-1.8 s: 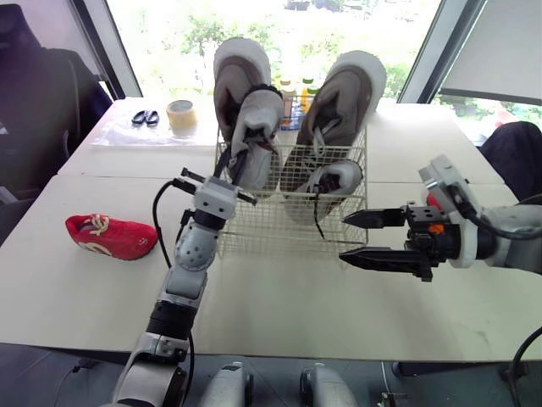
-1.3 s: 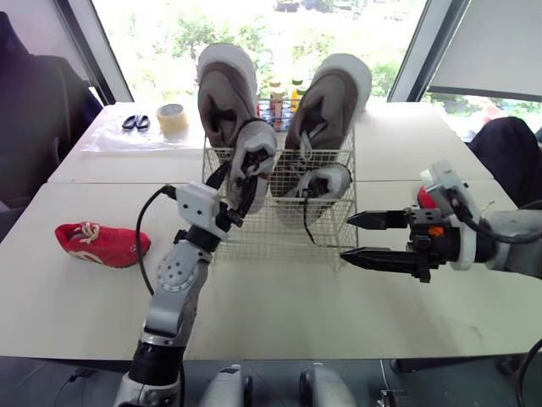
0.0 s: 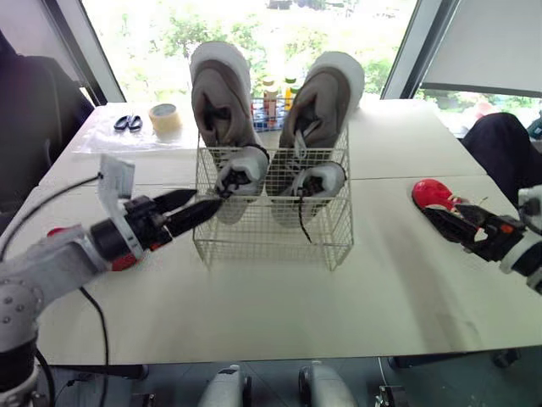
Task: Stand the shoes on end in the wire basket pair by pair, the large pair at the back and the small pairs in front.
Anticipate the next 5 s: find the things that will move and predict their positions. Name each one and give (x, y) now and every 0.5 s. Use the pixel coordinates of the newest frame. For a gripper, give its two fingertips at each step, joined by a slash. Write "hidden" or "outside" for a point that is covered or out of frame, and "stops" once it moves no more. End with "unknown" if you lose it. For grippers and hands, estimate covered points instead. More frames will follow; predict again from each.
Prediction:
small red shoe with long cream laces: (447, 209) (446, 210) (438, 201) (438, 191) (468, 89) (292, 48) (267, 85) (248, 142) (233, 76) (267, 32) (279, 44)
left gripper: (198, 191)/(224, 200) (235, 243)/(250, 270) (235, 265)/(250, 300) (227, 258)/(245, 291) (195, 160)/(203, 166) (175, 38)/(152, 0) (196, 85)/(203, 62) (218, 124)/(227, 113) (199, 75)/(197, 49) (230, 32)/(228, 2) (236, 42)/(238, 15)
right gripper: (453, 204)/(421, 209) (486, 243)/(447, 243) (466, 216)/(438, 219) (461, 208)/(438, 209) (476, 106)/(451, 117) (360, 64)/(322, 103) (339, 82)/(302, 133) (309, 118)/(301, 171) (359, 71)/(353, 96) (319, 39)/(314, 59) (311, 11)/(306, 30)

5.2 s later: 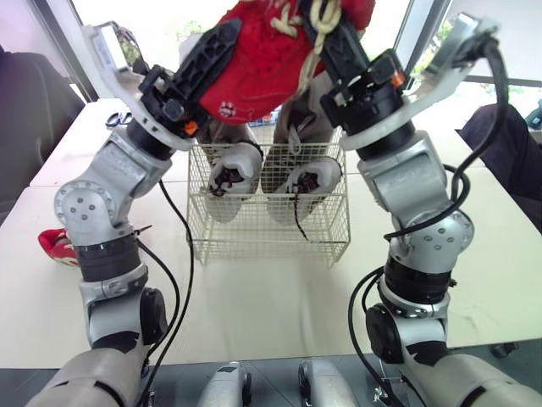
small red shoe with long cream laces: (284, 49) (311, 107) (323, 156) (314, 189) (308, 216) (314, 217) (323, 216) (331, 219) (336, 222) stops
small red shoe with short cream laces: (89, 250) (93, 248) (94, 247) (93, 248) (93, 248) (93, 248) (91, 249) (91, 246) (97, 237) (105, 224) (145, 191)
left gripper: (239, 47)/(241, 19) (213, 139)/(226, 148) (199, 196)/(216, 226) (200, 198)/(216, 226) (199, 201)/(214, 226) (190, 199)/(205, 220) (123, 192)/(140, 204) (53, 202)/(64, 207) (83, 222)/(82, 230) (93, 215)/(92, 223) (131, 186)/(133, 195)
right gripper: (307, 0)/(303, 19) (332, 77)/(323, 96) (340, 135)/(328, 160) (323, 166)/(311, 202) (305, 190)/(302, 237) (312, 180)/(323, 228) (328, 167)/(341, 225) (309, 186)/(343, 258) (306, 219)/(338, 285) (308, 207)/(332, 269) (322, 196)/(339, 247)

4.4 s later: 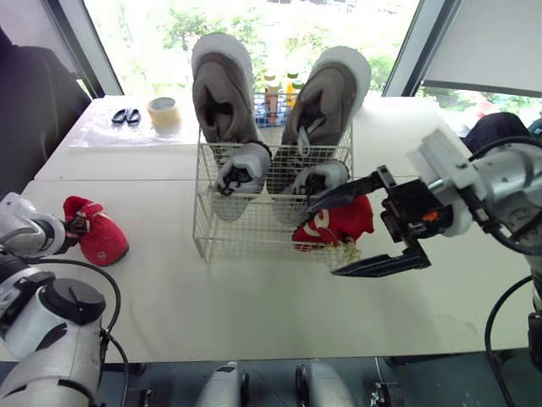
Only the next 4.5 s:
small red shoe with long cream laces: (335, 220) (336, 220) (336, 220) (336, 220) (332, 219) (328, 217) stops
small red shoe with short cream laces: (97, 231) (137, 198) (177, 165) (217, 132) (223, 149) (229, 165) (228, 186) (224, 204) stops
left gripper: (86, 220)/(84, 229) (123, 192)/(124, 200) (161, 163)/(165, 172) (198, 135)/(206, 143) (205, 149)/(212, 157) (212, 163)/(218, 171) (212, 184)/(219, 192) (207, 212)/(214, 219) (189, 248)/(207, 252) (168, 274)/(192, 288)
right gripper: (306, 209)/(330, 273) (319, 198)/(337, 251) (332, 187)/(344, 229) (346, 176)/(351, 208) (343, 177)/(349, 206) (341, 178)/(347, 205) (339, 181)/(344, 207) (337, 184)/(342, 211) (338, 187)/(344, 216) (380, 221)/(381, 249)

